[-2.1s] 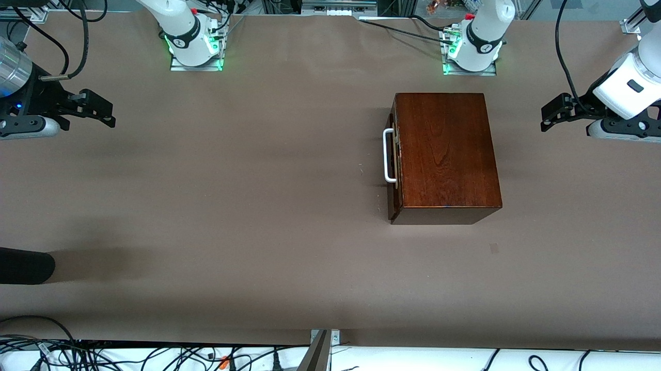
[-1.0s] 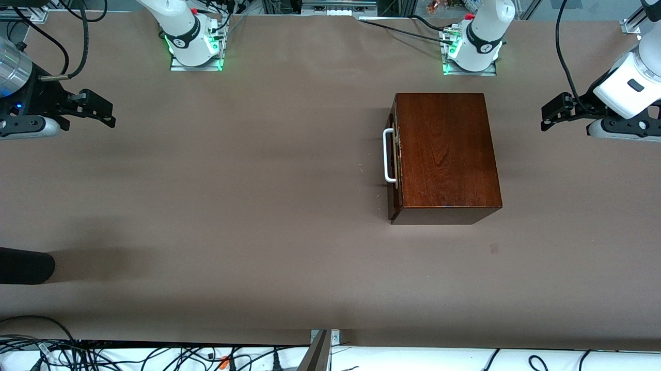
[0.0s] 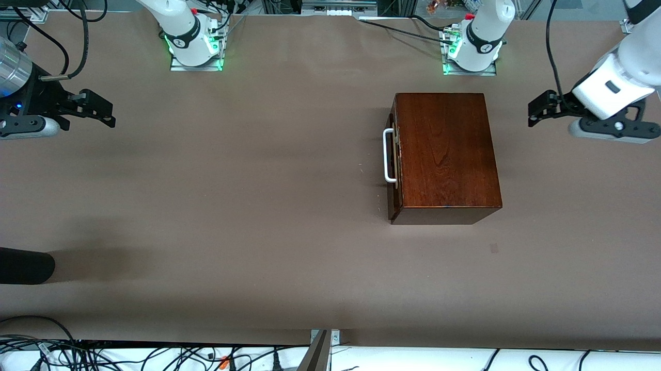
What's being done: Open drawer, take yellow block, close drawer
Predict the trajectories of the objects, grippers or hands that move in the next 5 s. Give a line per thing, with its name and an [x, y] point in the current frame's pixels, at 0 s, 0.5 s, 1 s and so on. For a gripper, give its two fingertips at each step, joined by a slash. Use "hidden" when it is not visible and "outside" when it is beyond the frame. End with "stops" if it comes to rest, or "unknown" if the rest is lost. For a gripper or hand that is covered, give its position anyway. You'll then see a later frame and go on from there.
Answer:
wooden drawer with white handle: [437, 156] [437, 156] [437, 156] [437, 156] [437, 156] [437, 156] [437, 156] [430, 156] [418, 156] [411, 156] [405, 156]
yellow block: hidden hidden hidden hidden hidden hidden hidden [402, 150] [392, 150] [385, 150] [379, 150]
robot's left gripper: [531, 123]/[573, 128] [475, 131]/[511, 139] [399, 136]/[434, 140] [365, 145]/[396, 148] [361, 155]/[390, 155] [359, 156]/[388, 156] [358, 156]/[387, 155] [351, 156]/[380, 154] [337, 155]/[365, 153] [327, 155]/[356, 153] [324, 155]/[353, 153]

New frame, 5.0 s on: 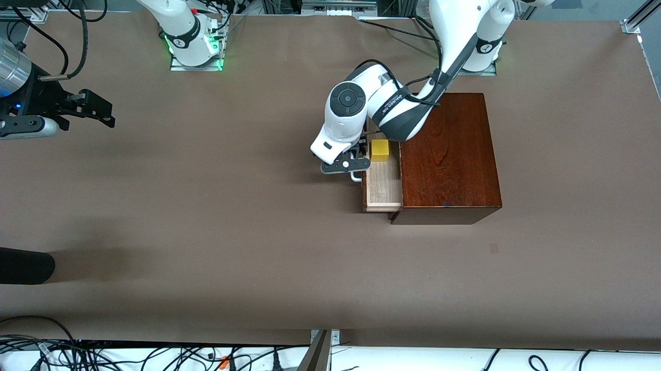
robot's left gripper: [324, 155]/[353, 153] [318, 153]/[347, 151] [332, 134]/[365, 131] [399, 142]/[437, 140] [471, 138]/[512, 142] [556, 129]/[601, 130] [555, 120]/[596, 123] stops
robot's right gripper: [70, 126]/[111, 124] [69, 126]/[111, 124] [69, 126]/[111, 124] [74, 128]/[115, 125] [122, 119]/[162, 108] [211, 94]/[246, 71] [304, 104]/[324, 77] [357, 130]/[365, 104] [370, 149]/[372, 123] [371, 157]/[370, 131] [374, 156]/[372, 131]

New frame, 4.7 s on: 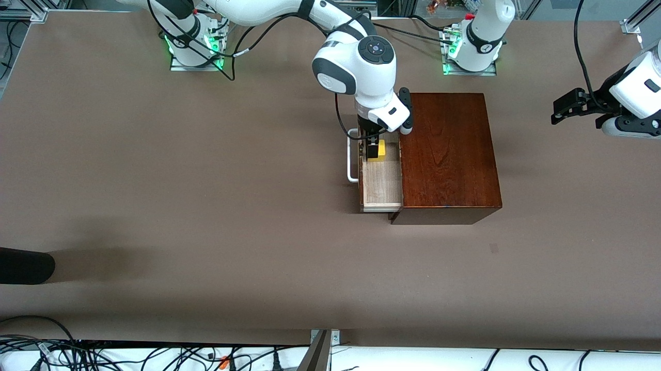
yellow block: [376, 150] [376, 150] [370, 144] [364, 139] [339, 145] [249, 179] [186, 181] [166, 183] [168, 193] [175, 211] [176, 217]
robot's left gripper: [554, 120]/[595, 123] [553, 120]/[594, 123] [553, 120]/[594, 123] [552, 120]/[594, 124] [552, 120]/[593, 124] [551, 120]/[592, 124] [526, 106]/[565, 114] [437, 101]/[469, 119] [353, 114]/[373, 141] [332, 134]/[336, 163] [336, 139]/[337, 167]
robot's right gripper: [372, 157]/[371, 131] [373, 159]/[372, 134] [373, 156]/[373, 141] [370, 147]/[373, 131] [331, 151]/[342, 135] [232, 192]/[248, 175] [166, 183]/[185, 168] [144, 185]/[163, 175] [157, 193]/[175, 188] [169, 214]/[185, 211] [166, 217]/[183, 215]

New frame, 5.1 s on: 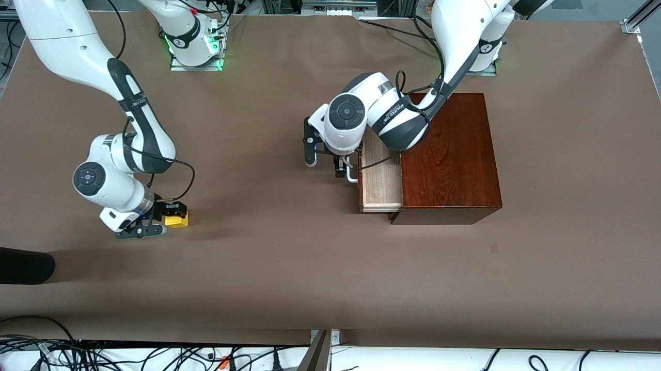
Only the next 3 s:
wooden drawer with white handle: [402, 156] [415, 156] [429, 156] stops
robot's left gripper: [339, 142]/[340, 170] [356, 143]/[356, 171] [371, 143]/[372, 172] [376, 144]/[378, 174] [379, 143]/[382, 174] [409, 127]/[421, 160] [497, 134]/[528, 164]
robot's right gripper: [159, 218]/[181, 216] [124, 209]/[156, 206] [81, 149]/[121, 145] [71, 134]/[113, 131] [71, 134]/[113, 131] stops

